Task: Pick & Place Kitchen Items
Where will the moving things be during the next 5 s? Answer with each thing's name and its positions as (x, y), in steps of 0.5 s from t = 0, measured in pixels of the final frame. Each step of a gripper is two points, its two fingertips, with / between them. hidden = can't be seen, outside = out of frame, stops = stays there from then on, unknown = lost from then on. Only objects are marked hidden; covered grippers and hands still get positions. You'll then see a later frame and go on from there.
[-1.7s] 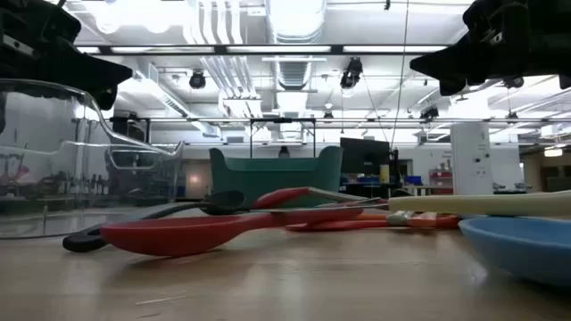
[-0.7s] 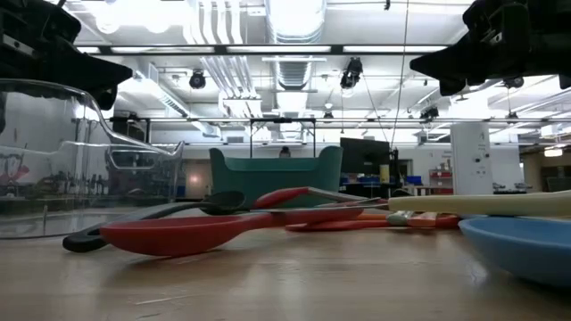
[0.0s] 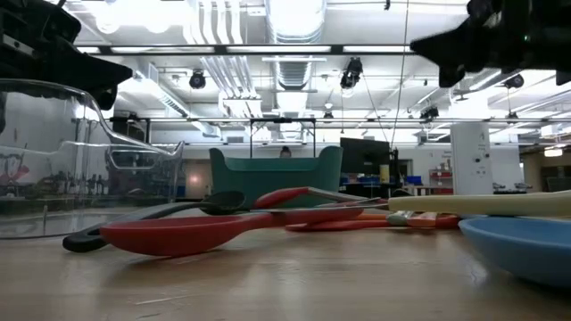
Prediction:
cream-handled knife: (423, 205) (423, 205) (423, 205) (423, 205) (423, 205) (423, 205) (423, 205) (424, 205) (424, 196) (423, 182) (437, 50)
robot's right gripper: (408, 45)/(408, 45) outside (377, 42)/(377, 43) (351, 64)/(351, 90) (366, 100)/(370, 130) (411, 185)/(411, 192) (413, 200)/(414, 202) (399, 216)/(405, 217) (414, 232)/(418, 231) (406, 205)/(407, 206) (447, 60)/(451, 67)

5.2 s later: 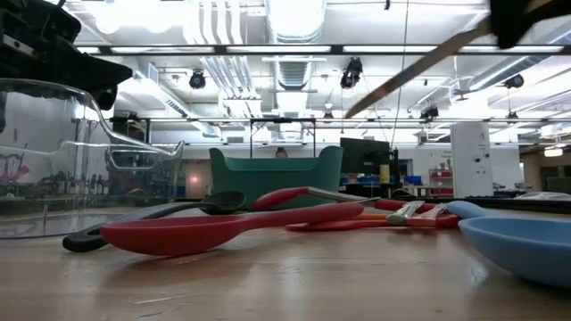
cream-handled knife: (477, 34) (555, 45) hidden hidden hidden hidden hidden hidden hidden hidden hidden
robot's right gripper: (507, 34)/(510, 43) outside outside outside outside outside outside outside (522, 104)/(506, 100) (437, 120)/(427, 116) (413, 147)/(401, 138)

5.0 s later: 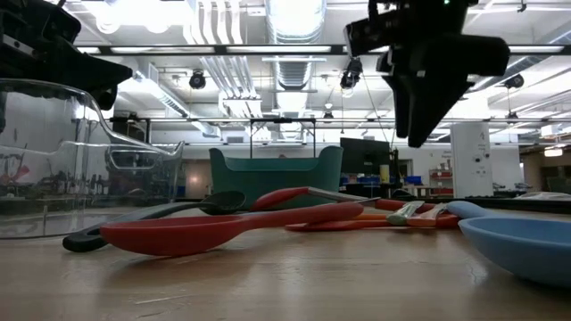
orange-handled knife: (428, 216) (428, 216) (428, 217) (428, 218) (438, 218) (444, 207) (438, 178) (432, 149) (423, 135) (418, 132) (451, 70)
blue serving spoon: (517, 243) (517, 243) (518, 243) (520, 243) (521, 243) (523, 239) (525, 231) (527, 223) (524, 221) (528, 246) (527, 247)
robot's right gripper: (413, 147)/(401, 138) (412, 167)/(397, 155) (425, 192)/(408, 181) (441, 218)/(419, 205) (445, 228)/(426, 217) (441, 226)/(433, 222) (436, 217)/(432, 216) (416, 162)/(413, 162) (380, 135)/(379, 135) (375, 133)/(375, 132) (410, 80)/(411, 81)

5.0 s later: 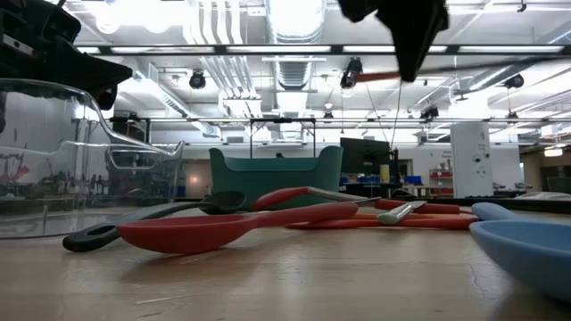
orange-handled knife: (451, 70) (500, 18) (544, 0) hidden hidden hidden hidden hidden hidden hidden hidden
robot's right gripper: (410, 80)/(411, 81) (476, 29)/(478, 31) outside outside outside outside outside outside (455, 60)/(455, 60) (379, 119)/(375, 116) (424, 183)/(399, 171)

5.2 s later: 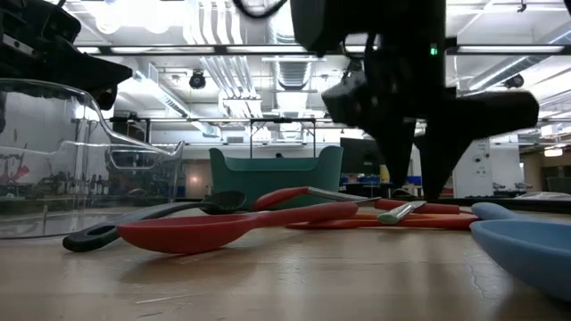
green-handled knife: (401, 212) (401, 212) (401, 213) (398, 185) (395, 156) (398, 129) (412, 103) (441, 71) (464, 45) hidden hidden
robot's right gripper: (431, 200)/(402, 187) (429, 212)/(401, 203) (426, 227)/(398, 218) (409, 222)/(401, 219) (391, 177)/(386, 175) (363, 127)/(361, 126) (368, 98)/(369, 98) (390, 63)/(390, 64) (425, 26)/(425, 29) outside outside

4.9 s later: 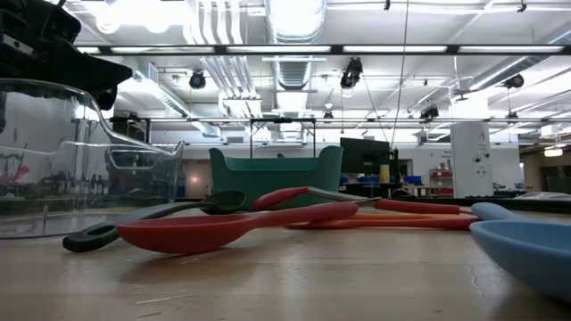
robot's right gripper: outside outside outside outside outside outside outside outside outside (353, 70)/(354, 75) (322, 152)/(323, 148)

